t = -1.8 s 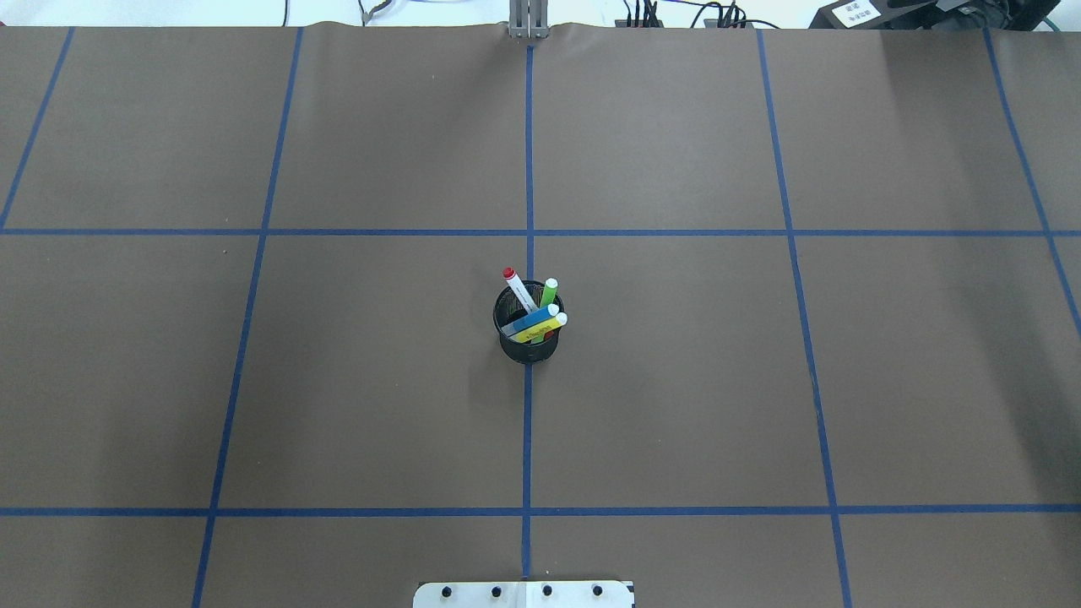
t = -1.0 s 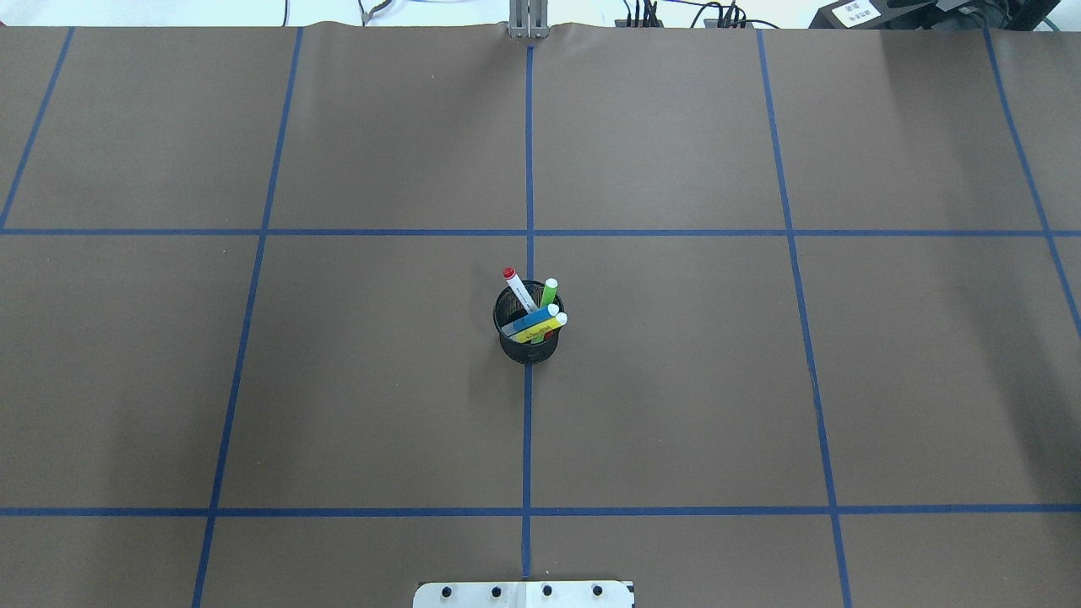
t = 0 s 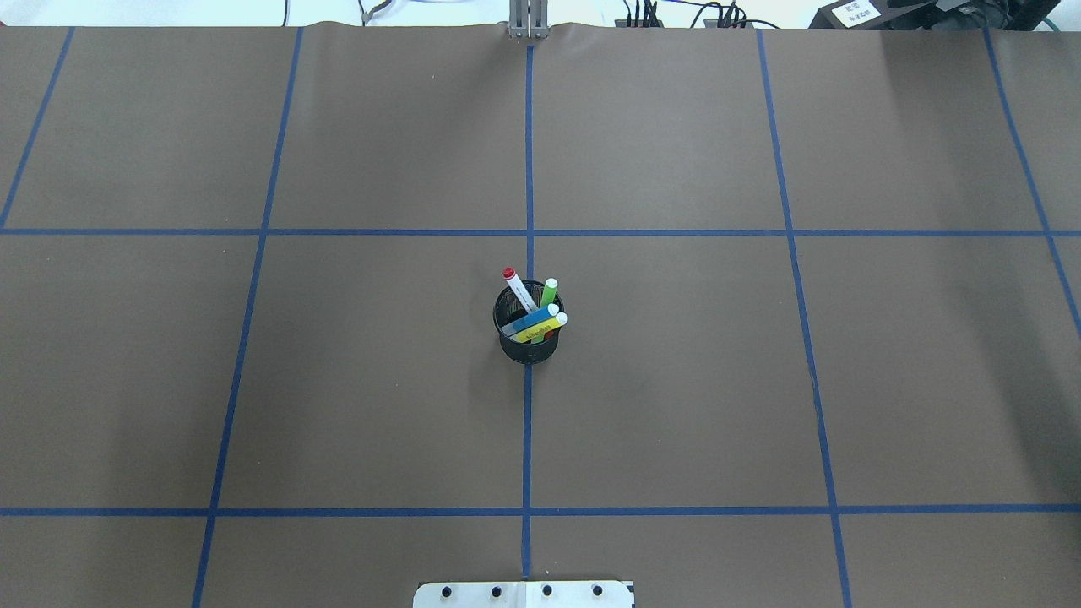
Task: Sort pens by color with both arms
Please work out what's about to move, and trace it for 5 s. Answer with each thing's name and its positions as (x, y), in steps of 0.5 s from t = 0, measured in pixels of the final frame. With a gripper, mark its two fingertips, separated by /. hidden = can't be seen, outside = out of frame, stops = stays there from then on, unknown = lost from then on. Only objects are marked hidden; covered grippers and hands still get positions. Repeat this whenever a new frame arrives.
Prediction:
robot's right gripper: outside outside outside outside (895, 191)/(948, 197) (687, 226)/(741, 225) (564, 274)/(617, 262) (543, 309)/(571, 293) (537, 311)/(563, 294) stops

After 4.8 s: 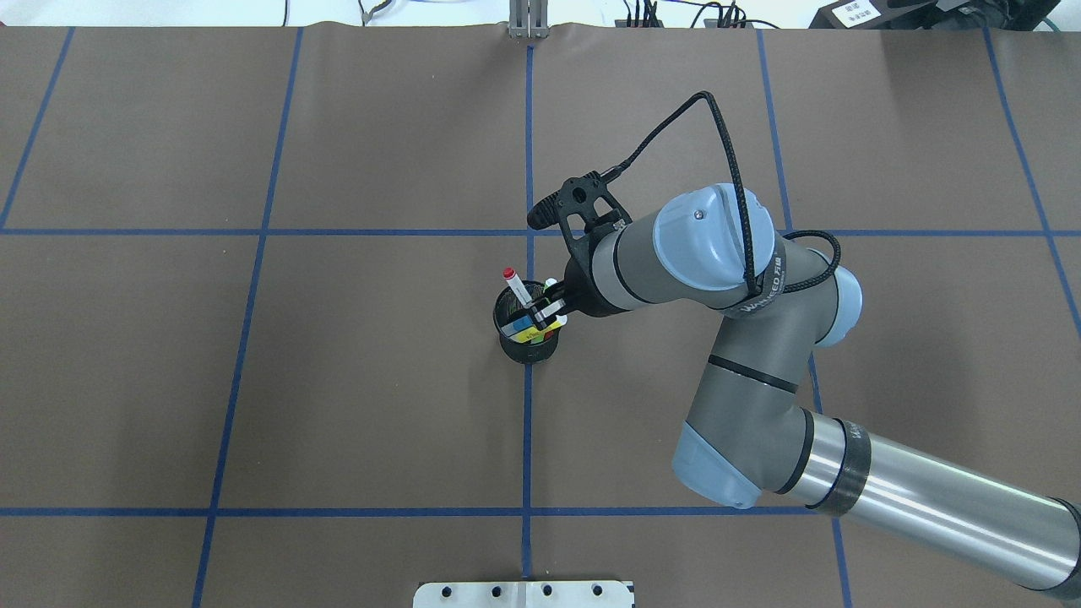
blue marker: (530, 319) (530, 319) (530, 319) (530, 319) (524, 306) (536, 259) (566, 185) (596, 112) (618, 76) (627, 108) (635, 135)
robot's right gripper: (534, 310)/(559, 293) (535, 314)/(557, 299) (540, 313)/(553, 304) (540, 312)/(550, 305) (529, 299)/(539, 292) (551, 246)/(563, 240) (606, 144)/(619, 140) (635, 71)/(648, 70) (630, 80)/(642, 81) (633, 121)/(644, 122) (632, 127)/(645, 128)

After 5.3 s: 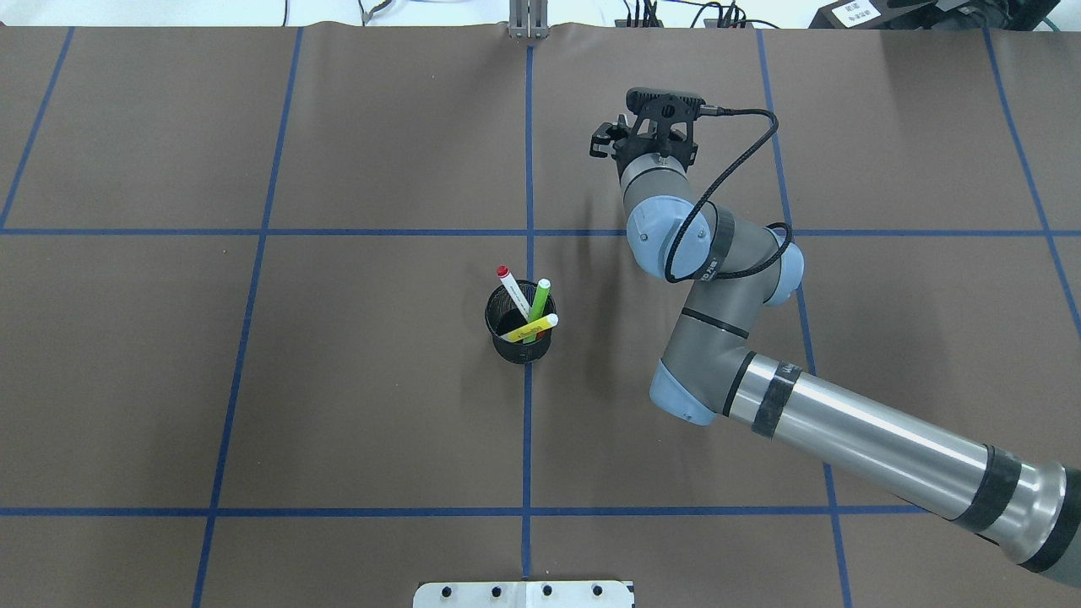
white marker with red cap: (519, 301) (519, 301) (519, 301) (519, 301) (519, 301) (519, 301) (519, 301) (524, 296) (506, 234) (491, 150) (513, 112)
robot's left gripper: outside outside (181, 221)/(251, 187) (374, 273)/(442, 242) (447, 273)/(509, 235) (468, 269)/(524, 233) (492, 283)/(529, 260) (505, 283)/(523, 272) (489, 221)/(500, 214) (460, 106)/(471, 96) (524, 113)/(535, 106)
robot's right gripper: (616, 114)/(658, 117) (666, 110)/(726, 115) (773, 112)/(828, 124) (803, 130)/(856, 144) (803, 136)/(855, 149) (806, 143)/(859, 155) (808, 147)/(860, 158) (806, 146)/(859, 157) (806, 145)/(858, 156) (803, 141)/(855, 152) (802, 136)/(855, 147)

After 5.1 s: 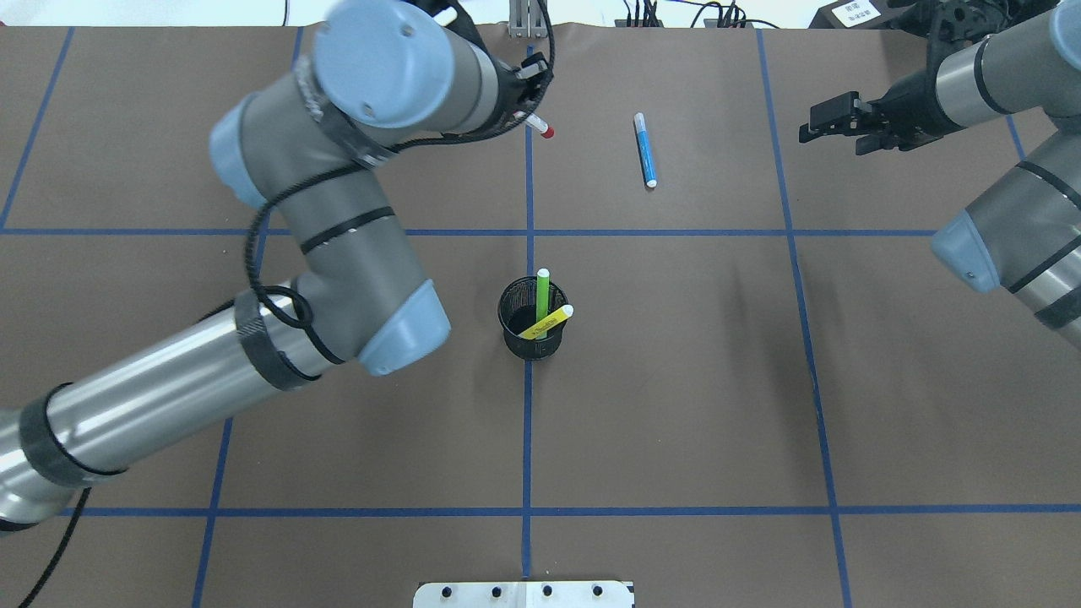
white marker with red cap: (517, 110) hidden hidden hidden hidden hidden (593, 165) stops
robot's left gripper: (531, 115)/(542, 108) (573, 133)/(583, 128) (570, 133)/(581, 129) (571, 139)/(584, 133) (576, 130)/(635, 108) (528, 61)/(594, 35) (331, 44)/(397, 22) (194, 60)/(256, 35) (179, 71)/(240, 45) stops
robot's right gripper: (802, 135)/(855, 146) (803, 128)/(856, 140) (804, 125)/(857, 137) (805, 126)/(858, 137) (801, 124)/(855, 136) (747, 107)/(800, 129) (651, 161)/(705, 186) (561, 255)/(618, 271) (527, 307)/(585, 318) (536, 301)/(591, 304) (530, 278)/(581, 274)

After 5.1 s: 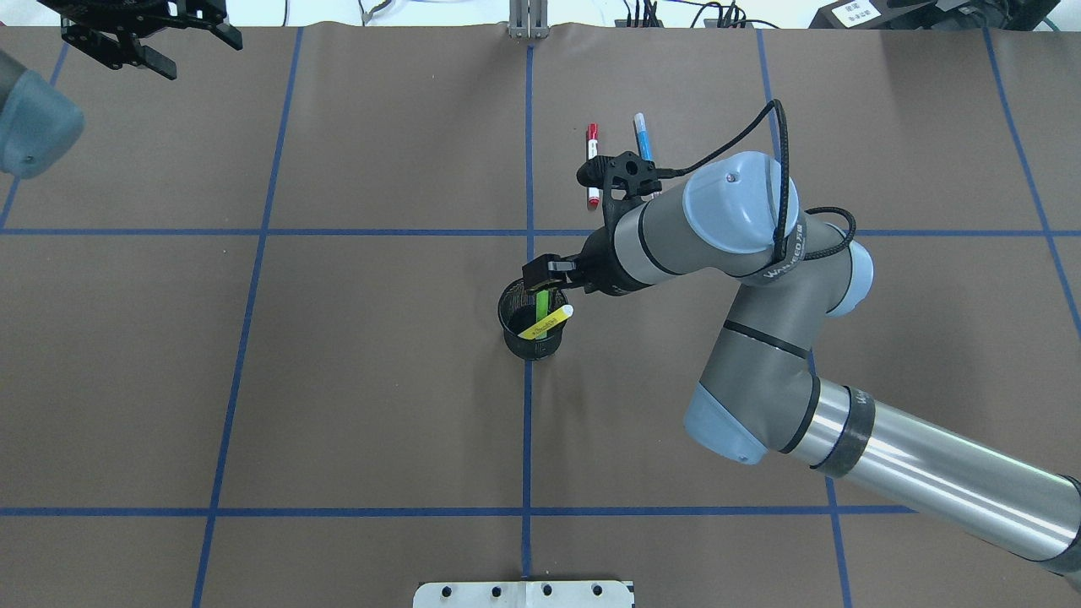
green marker: (542, 306) (542, 306) (542, 306) (542, 306) (542, 306) (541, 303) (532, 269) (533, 185) hidden hidden hidden
robot's right gripper: (528, 275)/(579, 271) (519, 265)/(568, 260) (509, 261)/(554, 256) (517, 267)/(558, 262) (524, 275)/(559, 271) (536, 275)/(547, 274) (526, 221)/(538, 219) (526, 134)/(539, 132) (562, 60)/(575, 57) (553, 29)/(565, 28) (540, 82)/(551, 81)

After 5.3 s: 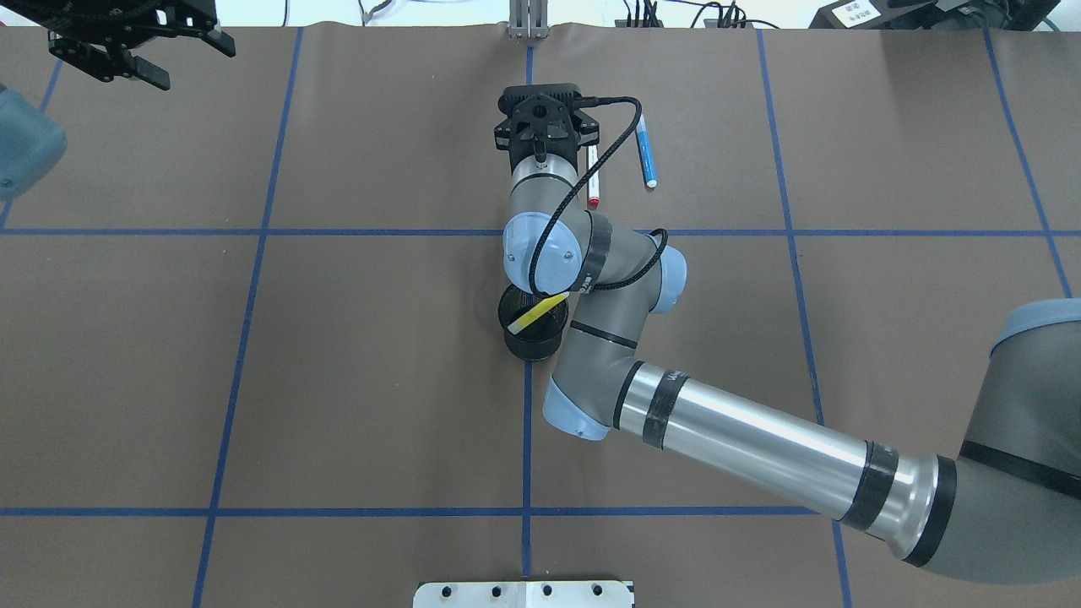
robot's left gripper: (171, 83)/(232, 54) (169, 88)/(229, 58) (170, 88)/(230, 58) (172, 86)/(233, 53) (219, 115)/(280, 81) (353, 193)/(418, 163) (504, 215)/(569, 187) (526, 250)/(587, 234) (531, 293)/(586, 282) (543, 295)/(571, 290) (542, 294)/(565, 290)
robot's right gripper: (547, 110)/(558, 109) (551, 122)/(562, 121) (541, 122)/(553, 121) (514, 125)/(568, 119) (543, 109)/(605, 110) (661, 93)/(718, 100) (784, 83)/(837, 94) (860, 101)/(913, 110) (869, 105)/(921, 118) stops

